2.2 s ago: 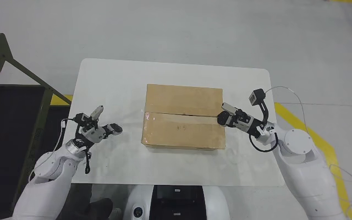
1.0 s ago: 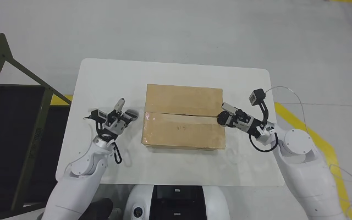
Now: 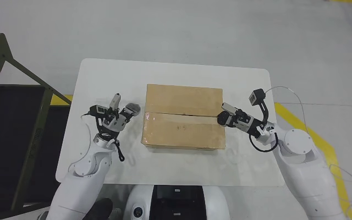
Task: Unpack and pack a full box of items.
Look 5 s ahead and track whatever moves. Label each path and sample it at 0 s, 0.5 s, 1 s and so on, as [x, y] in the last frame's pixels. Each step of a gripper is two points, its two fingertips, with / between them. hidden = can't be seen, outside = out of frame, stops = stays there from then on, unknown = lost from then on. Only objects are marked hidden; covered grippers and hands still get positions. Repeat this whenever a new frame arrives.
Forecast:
robot's left gripper: [137, 104]/[116, 95] [149, 108]/[131, 100] [151, 106]/[140, 100] [155, 101]/[150, 95] [139, 94]/[125, 85] [134, 99]/[119, 90] [145, 103]/[132, 93] [152, 107]/[142, 100] [143, 103]/[126, 97] [106, 94]/[83, 84] [82, 92]/[59, 79]

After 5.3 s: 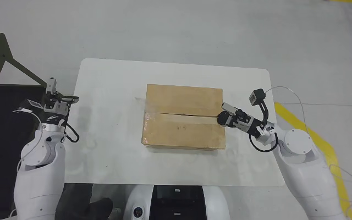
robot's left gripper: [73, 93]/[51, 79] [58, 92]/[35, 79] stops
robot's right gripper: [223, 104]/[219, 117] [223, 104]/[219, 117] [219, 104]/[215, 117] [198, 104]/[196, 115] [181, 104]/[184, 115] [181, 104]/[184, 115] [149, 103]/[158, 113] [129, 96]/[144, 108] [132, 100]/[151, 112] [145, 103]/[163, 115] [157, 105]/[173, 118]

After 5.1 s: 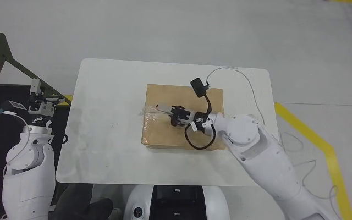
robot's right gripper: [157, 105]/[173, 117] [138, 112]/[157, 119] [126, 99]/[147, 110] [135, 99]/[156, 112] [151, 100]/[171, 114] [170, 99]/[187, 115] [188, 97]/[203, 114] [164, 96]/[180, 109] [156, 89]/[174, 104] [171, 96]/[187, 112] [194, 97]/[207, 115]

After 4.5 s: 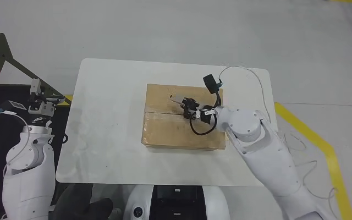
robot's right gripper: [171, 96]/[187, 112] [194, 97]/[207, 115] [215, 95]/[225, 116] [222, 91]/[228, 109] [185, 95]/[194, 108] [144, 99]/[159, 109] [123, 100]/[142, 111] [125, 98]/[145, 111] [139, 100]/[157, 114] [155, 99]/[171, 115] [172, 97]/[187, 114]

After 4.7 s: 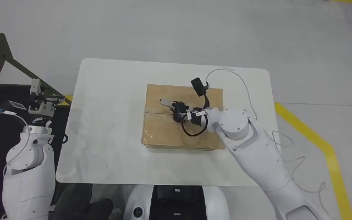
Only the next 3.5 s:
robot's right gripper: [160, 100]/[176, 115] [181, 96]/[195, 114] [195, 94]/[207, 115] [208, 91]/[218, 114] [224, 89]/[230, 114] [248, 83]/[248, 108] [256, 83]/[254, 108] [256, 83]/[254, 108]

